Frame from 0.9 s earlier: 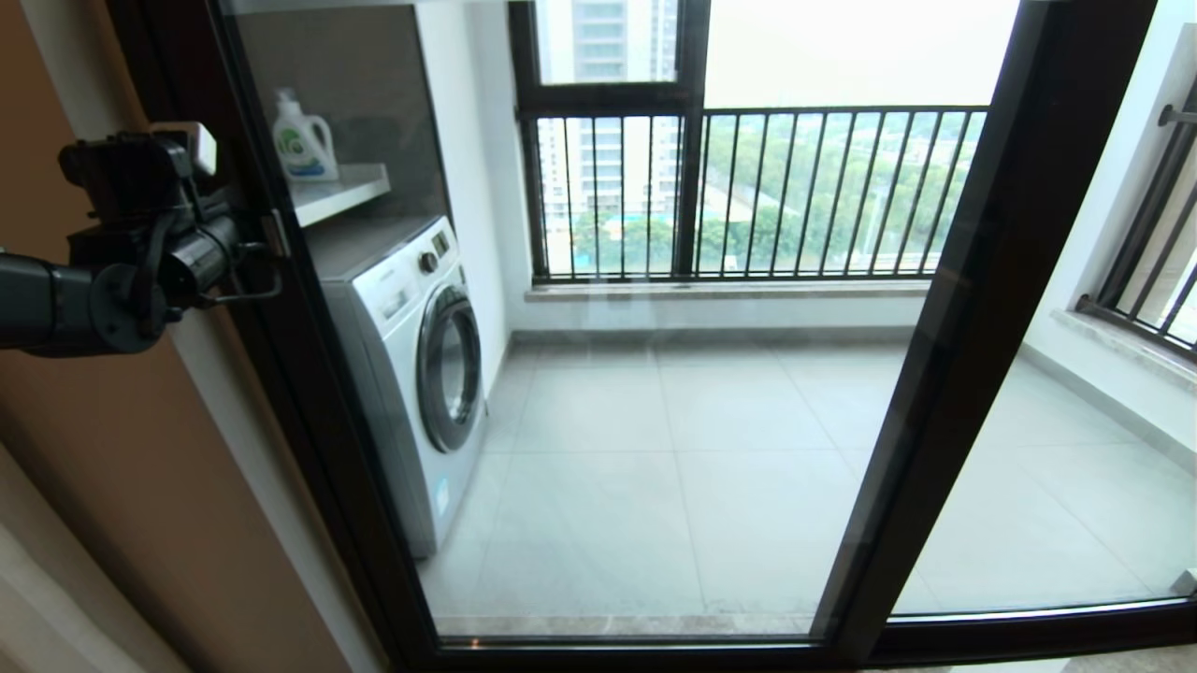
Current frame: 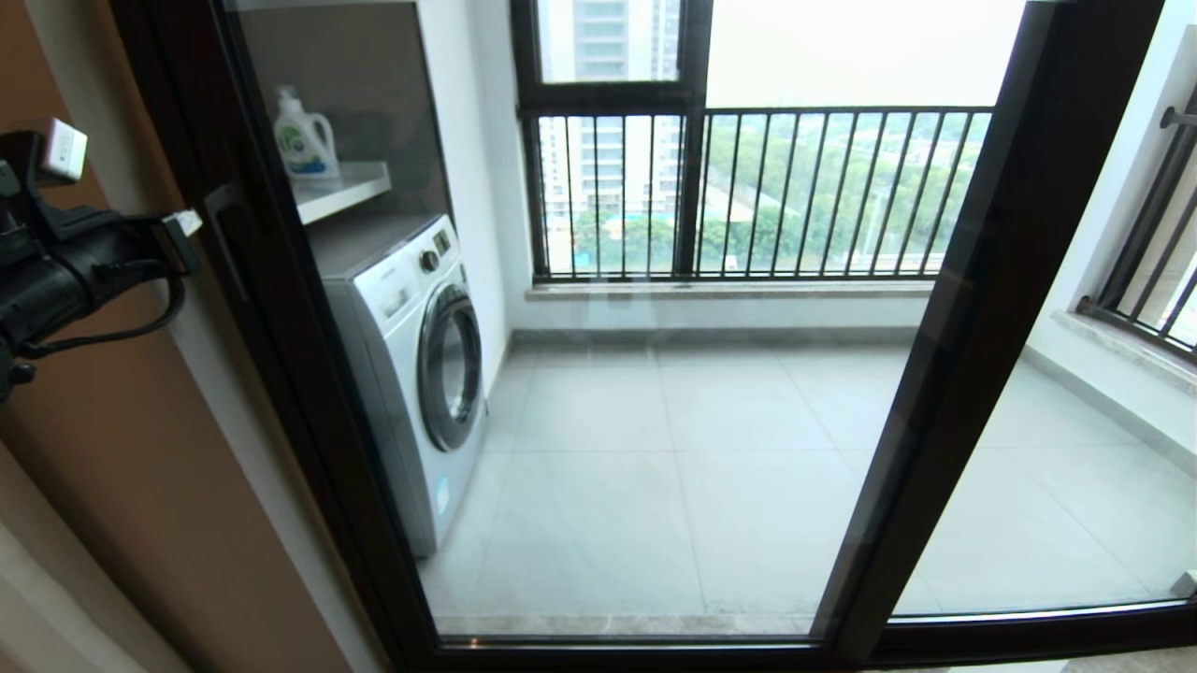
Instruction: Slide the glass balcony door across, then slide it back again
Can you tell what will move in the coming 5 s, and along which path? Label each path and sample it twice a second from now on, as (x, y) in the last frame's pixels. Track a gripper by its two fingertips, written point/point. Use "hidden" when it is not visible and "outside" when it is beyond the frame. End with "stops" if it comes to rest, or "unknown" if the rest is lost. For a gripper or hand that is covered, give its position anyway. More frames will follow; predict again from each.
black door handle: (228, 245) (228, 245) (228, 245) (236, 231) (246, 215) (256, 199) stops
robot's left gripper: (194, 202)/(197, 202) (202, 231)/(205, 231) (218, 251)/(220, 251) (291, 263)/(293, 263) (310, 211)/(313, 211) (291, 194)/(294, 194) (216, 215)/(220, 215) outside outside outside (94, 671)/(99, 671)

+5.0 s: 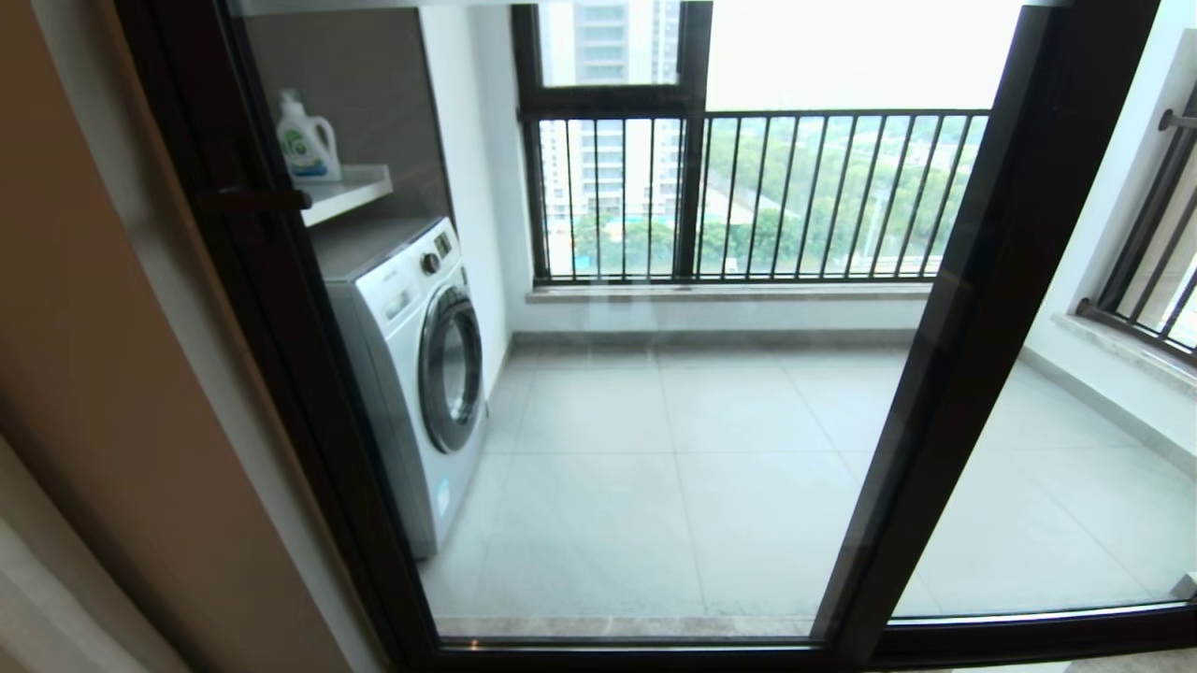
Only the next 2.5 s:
robot's left gripper: (94, 671)/(99, 671) outside outside outside stops

